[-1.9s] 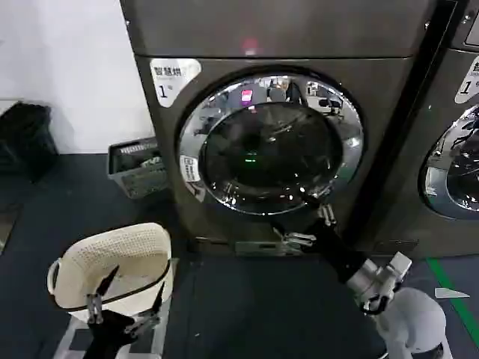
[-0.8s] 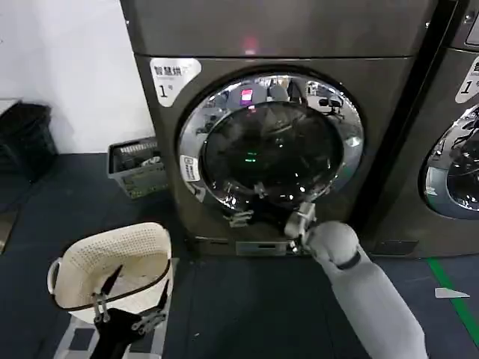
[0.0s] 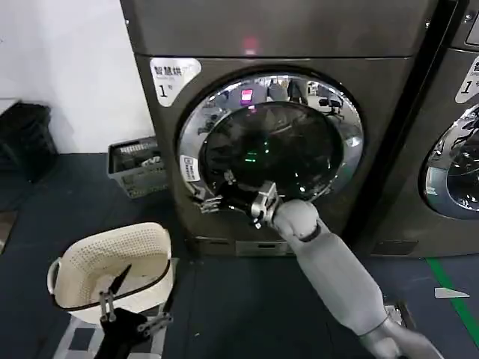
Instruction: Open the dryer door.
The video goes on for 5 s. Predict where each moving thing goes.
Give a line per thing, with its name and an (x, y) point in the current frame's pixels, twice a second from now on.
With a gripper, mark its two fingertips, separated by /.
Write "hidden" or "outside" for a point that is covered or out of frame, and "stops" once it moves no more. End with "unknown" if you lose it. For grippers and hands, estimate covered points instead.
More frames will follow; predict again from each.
round chrome-rimmed glass dryer door: (271, 144) (271, 144) (270, 150) (270, 157) (271, 165) (273, 174) (277, 182) (283, 189) (286, 194) (287, 194) (292, 199)
left gripper: (131, 264)/(175, 286) (135, 266)/(180, 287) (136, 268)/(179, 288) (122, 265)/(166, 280) (102, 251)/(145, 261) (107, 231)/(145, 246) (121, 213)/(153, 231) (141, 202)/(170, 220) (170, 194)/(195, 216) (195, 190)/(217, 214) (219, 205)/(238, 236)
right gripper: (186, 196)/(207, 171) (180, 192)/(201, 167) (180, 212)/(200, 177) (183, 233)/(199, 190) (192, 255)/(203, 208) (206, 276)/(215, 227) (226, 297)/(229, 245) (241, 306)/(240, 256) (269, 298)/(268, 252) (320, 274)/(323, 238) outside

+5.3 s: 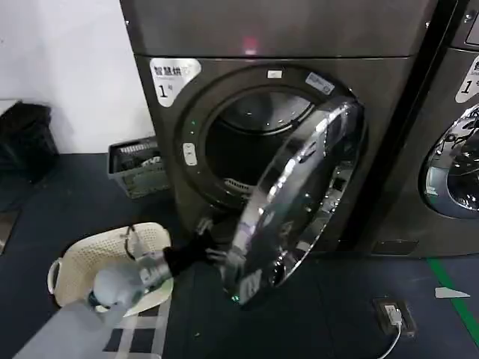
round chrome-rimmed glass dryer door: (295, 201) (346, 222) (397, 233) (431, 233) (447, 221) (448, 200) (446, 188) (447, 192) stops
left gripper: (234, 215)/(250, 250) (284, 227)/(303, 267) (333, 236)/(353, 278) (377, 230)/(401, 273) (403, 224)/(429, 265) (388, 210)/(413, 246) (372, 200)/(396, 231) (388, 202)/(417, 235) (382, 202)/(411, 242) (323, 210)/(343, 256) (244, 233)/(251, 278)

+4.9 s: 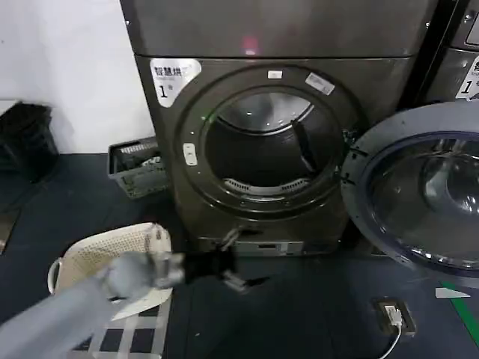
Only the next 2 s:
left gripper: (263, 232)/(270, 278) (171, 238)/(175, 277) (148, 242)/(152, 279) (124, 247)/(129, 282) (100, 251)/(106, 284)

